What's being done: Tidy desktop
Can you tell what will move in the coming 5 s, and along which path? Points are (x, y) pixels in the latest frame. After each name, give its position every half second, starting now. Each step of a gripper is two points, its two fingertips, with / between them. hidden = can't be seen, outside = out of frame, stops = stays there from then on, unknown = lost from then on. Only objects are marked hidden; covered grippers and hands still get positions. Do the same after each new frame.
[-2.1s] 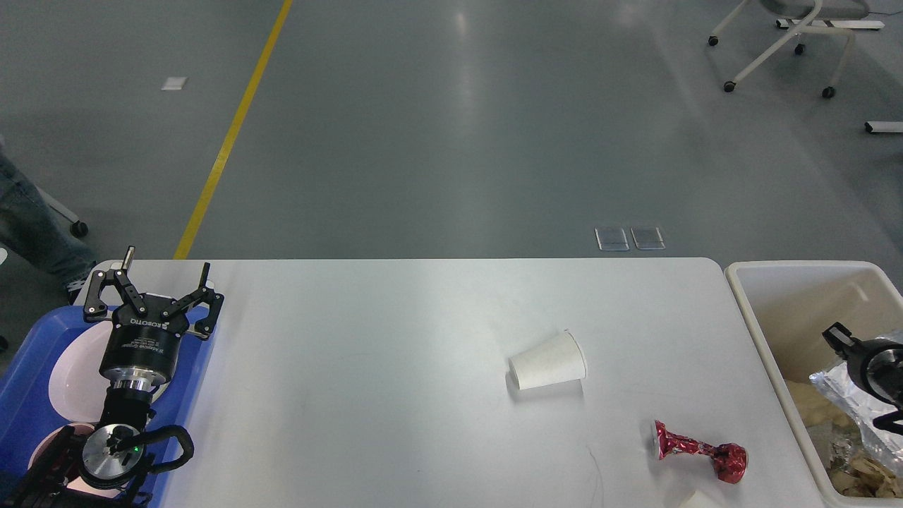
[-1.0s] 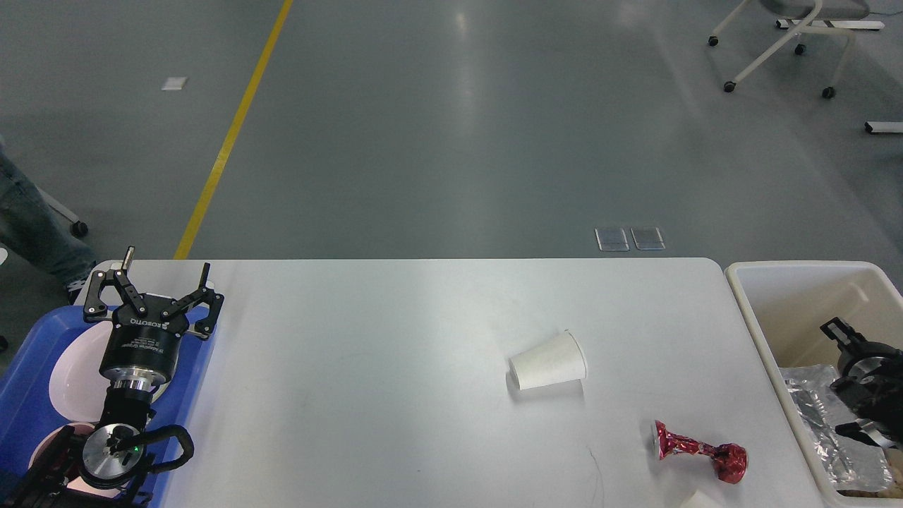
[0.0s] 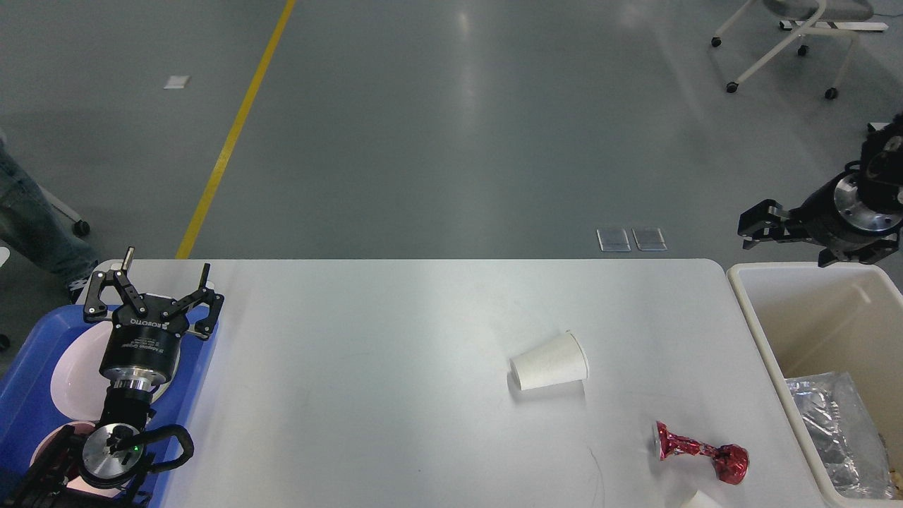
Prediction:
robot's right gripper: (754, 243)/(823, 259) (672, 259)/(756, 258) (669, 276)/(758, 275) (678, 278)/(768, 281) (678, 262)/(764, 289) (690, 272)/(746, 325) (725, 351)/(772, 418) (694, 400)/(712, 472) (707, 485)/outside (714, 500)/outside outside

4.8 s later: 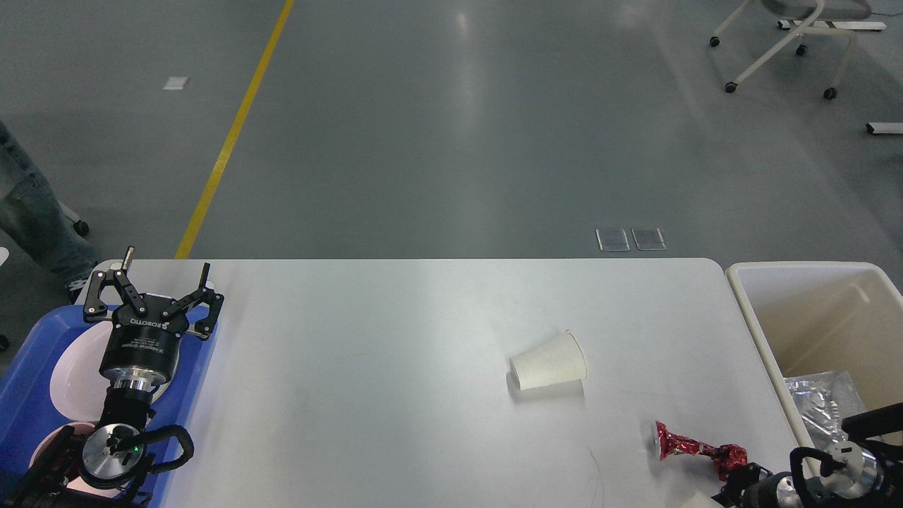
white paper cup: (704, 505) (704, 504) (722, 445) (739, 384) (756, 301) (810, 301) (868, 334) (875, 393) hidden hidden (840, 463)
robot's right gripper: outside outside (724, 478)/(724, 478) (722, 361)/(722, 361) (731, 296)/(731, 296) (797, 292)/(797, 292) (865, 323)/(865, 323) (862, 397)/(862, 397) (831, 387)/(892, 423) (828, 393)/(889, 430) (785, 312)/(851, 334)

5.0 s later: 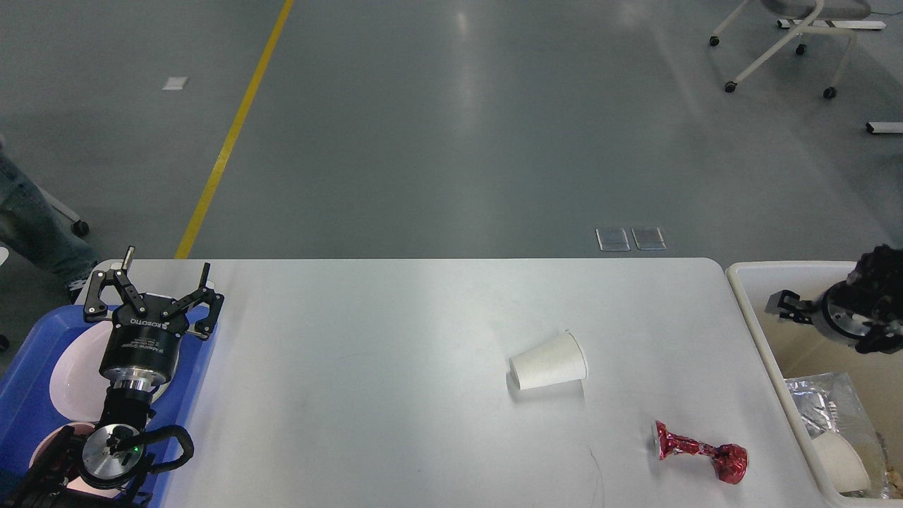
white paper cup: (549, 363) (549, 363) (549, 363) (549, 363) (549, 363) (549, 363) (549, 363) (548, 360) (552, 350) (596, 333) (658, 321)
robot's right gripper: (786, 314)/(851, 336) (703, 271)/(779, 273) (666, 288)/(755, 285) (655, 295)/(742, 293) (572, 290)/(634, 330) (541, 325)/(570, 380) (525, 344)/(544, 395) (537, 349)/(544, 375) (537, 358)/(537, 360) (582, 336)/(582, 336) (661, 321)/(661, 321)

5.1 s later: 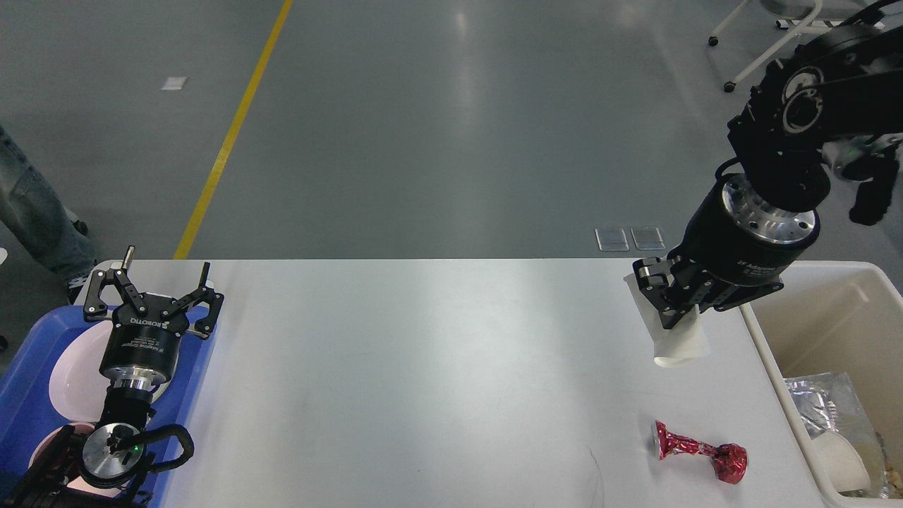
white paper cup: (840, 463) (840, 463) (840, 463) (840, 463) (840, 463) (843, 467) (851, 474) stops
white paper cup: (667, 319) (787, 325) (866, 393) (875, 412) (881, 411) (863, 419) (856, 426) (866, 430) stops
robot's right gripper: (662, 319)/(662, 319) (803, 314)/(803, 314) (879, 385)/(879, 385) (856, 422)/(856, 422) (848, 399)/(900, 446) (843, 397)/(894, 444) (824, 352)/(884, 391) (748, 297)/(825, 310) (692, 302)/(782, 298) (679, 305)/(761, 324) (695, 283)/(745, 345)

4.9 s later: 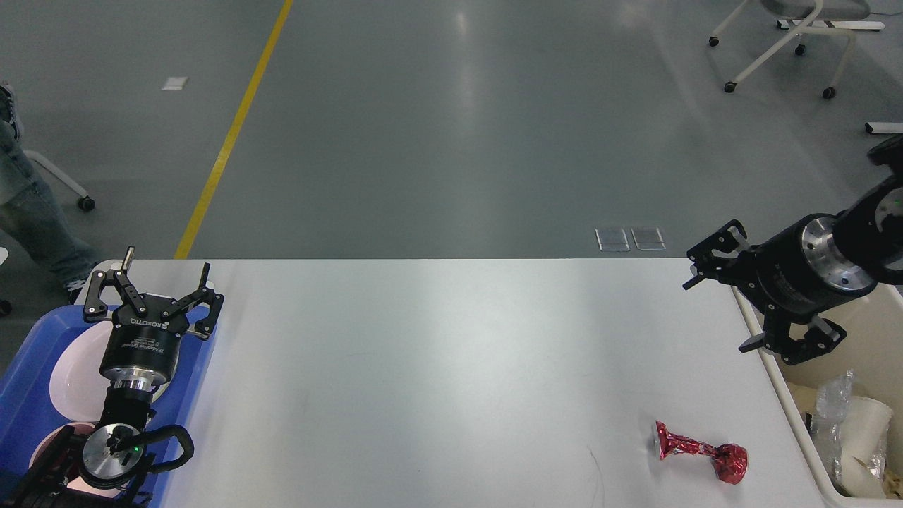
crushed red can: (701, 450) (701, 450) (701, 450) (700, 449) (698, 447) (694, 438) (695, 389) (727, 322) (849, 306) (894, 334) (893, 380)
robot's right gripper: (682, 280)/(739, 338) (712, 359)/(733, 426) (674, 420)/(681, 472) (687, 437)/(689, 461) (687, 442)/(687, 442) (683, 434)/(683, 434) (675, 394)/(675, 394) (716, 318)/(716, 318) (829, 305)/(829, 305) outside (883, 388)/(883, 388)

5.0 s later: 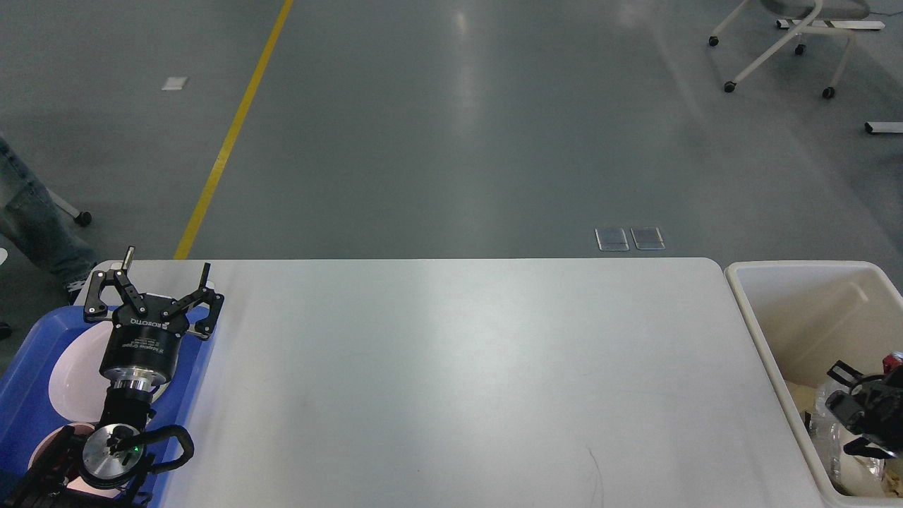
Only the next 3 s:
crushed red can: (893, 381) (883, 402) (865, 415) (849, 440) (848, 439) hidden hidden
robot's right gripper: (882, 389)/(882, 389) (875, 413)/(875, 413) (860, 389)/outside (877, 308)/outside (770, 140)/(755, 198) (725, 151)/(674, 194) (713, 219)/(664, 253)

